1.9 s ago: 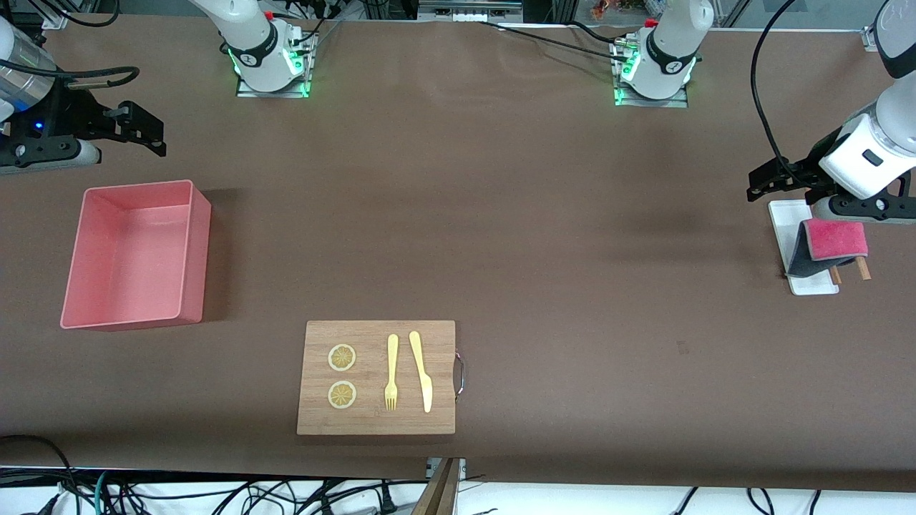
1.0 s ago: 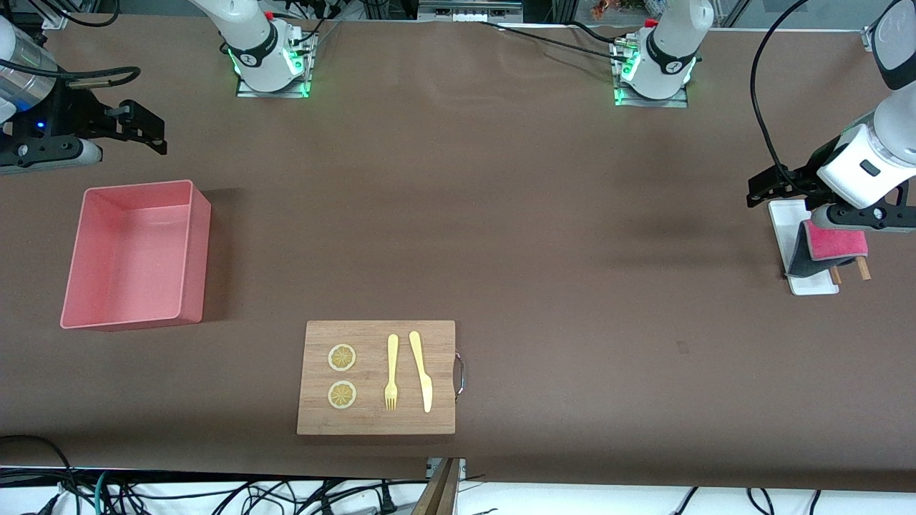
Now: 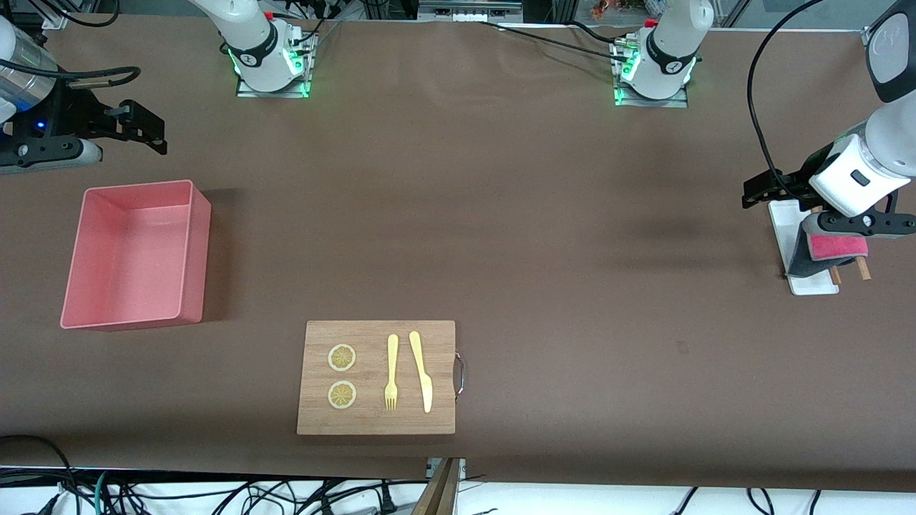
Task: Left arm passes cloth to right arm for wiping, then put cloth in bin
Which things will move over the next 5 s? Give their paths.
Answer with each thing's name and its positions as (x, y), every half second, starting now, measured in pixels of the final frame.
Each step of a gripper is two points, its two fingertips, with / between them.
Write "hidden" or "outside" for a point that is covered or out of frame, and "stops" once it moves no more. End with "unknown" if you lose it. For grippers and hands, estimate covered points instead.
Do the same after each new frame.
pink and grey cloth: (827, 243) (827, 243) (827, 243) hidden hidden (827, 243) (827, 243) (827, 243) (827, 243) (808, 246) (737, 232)
robot's left gripper: (747, 203)/(800, 205) (762, 186)/(819, 186) (794, 208)/(852, 203) (783, 237)/(833, 228) (791, 247)/(831, 239) (800, 247)/(836, 239) (808, 242)/(832, 237) (819, 239)/(820, 239) (819, 239)/(820, 239) (818, 223)/(819, 222) (814, 205)/(815, 205)

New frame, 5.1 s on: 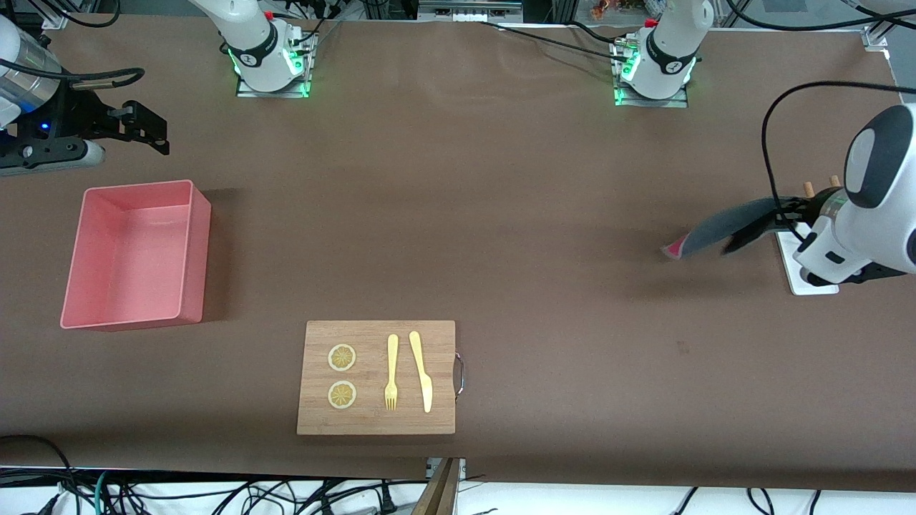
pink and grey cloth: (720, 229) (675, 223) (611, 222) (550, 222) (500, 223) (449, 224) (421, 225) (421, 225) (419, 226) (379, 232) (338, 239)
robot's left gripper: (800, 202)/(801, 202) (695, 192)/(696, 192) (627, 192)/(628, 192) (538, 189)/(538, 188) (462, 201)/(462, 200) (433, 194)/(434, 193) (415, 190)/(415, 189) (407, 186)/(408, 185) (408, 187)/(408, 186) (408, 190)/(410, 185) (437, 221)/(447, 179)
robot's right gripper: (104, 156)/(164, 149) (104, 156)/(164, 149) (104, 156)/(164, 149) (152, 162)/(205, 151) (254, 180)/(284, 137) (329, 224)/(337, 173) (376, 234)/(383, 181) (396, 239)/(404, 188) (409, 235)/(412, 220) (407, 232)/(407, 231) (365, 225)/(365, 224)

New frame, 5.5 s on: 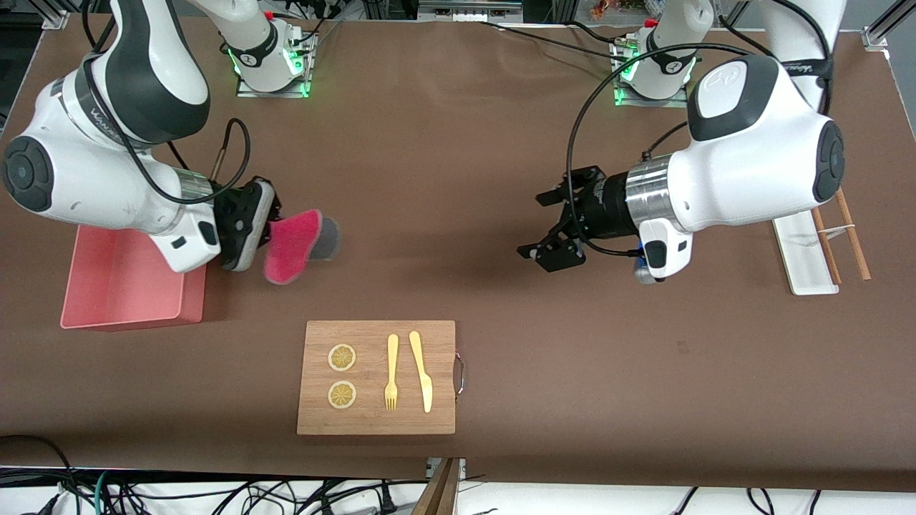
pink and grey cloth: (299, 245) (250, 246) (254, 242) (296, 256) (362, 261) (418, 243) (379, 247) (308, 259) (243, 261) (192, 243) (141, 224)
robot's left gripper: (516, 250)/(533, 201) (586, 242)/(621, 212) (641, 235)/(690, 226) (714, 211)/(769, 218) (738, 194)/(796, 199) (735, 168)/(794, 173) stops
robot's right gripper: (289, 225)/(290, 224) (236, 221)/(237, 220) (245, 234)/(246, 233) (299, 252)/(300, 252) (374, 245)/(375, 245) (428, 233)/(429, 233) (365, 251)/(366, 252) (287, 261)/(288, 261) (227, 258)/(227, 258) (187, 232)/(188, 232) (112, 199)/(113, 199)

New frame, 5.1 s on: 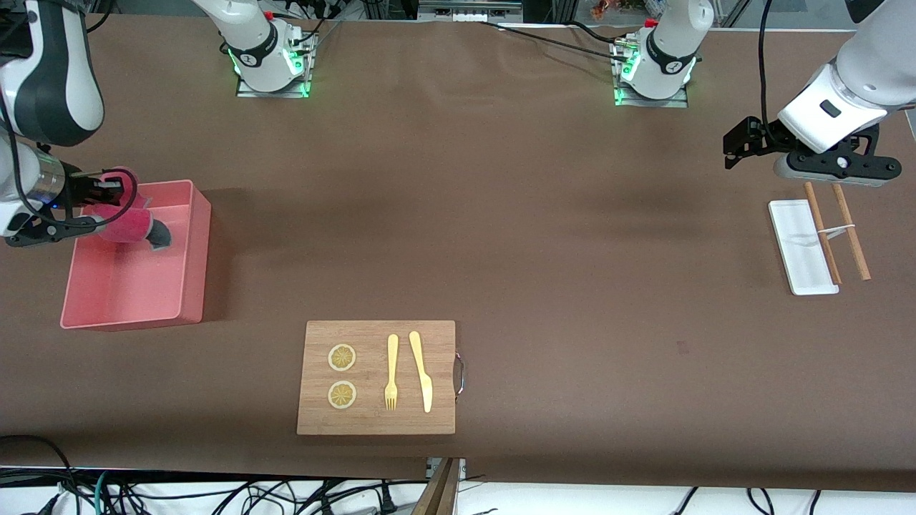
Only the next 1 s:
pink and grey cloth: (130, 220) (161, 233) (169, 241)
robot's right gripper: (112, 201)/(113, 200) (118, 205)/(127, 204) (85, 200)/(128, 192)

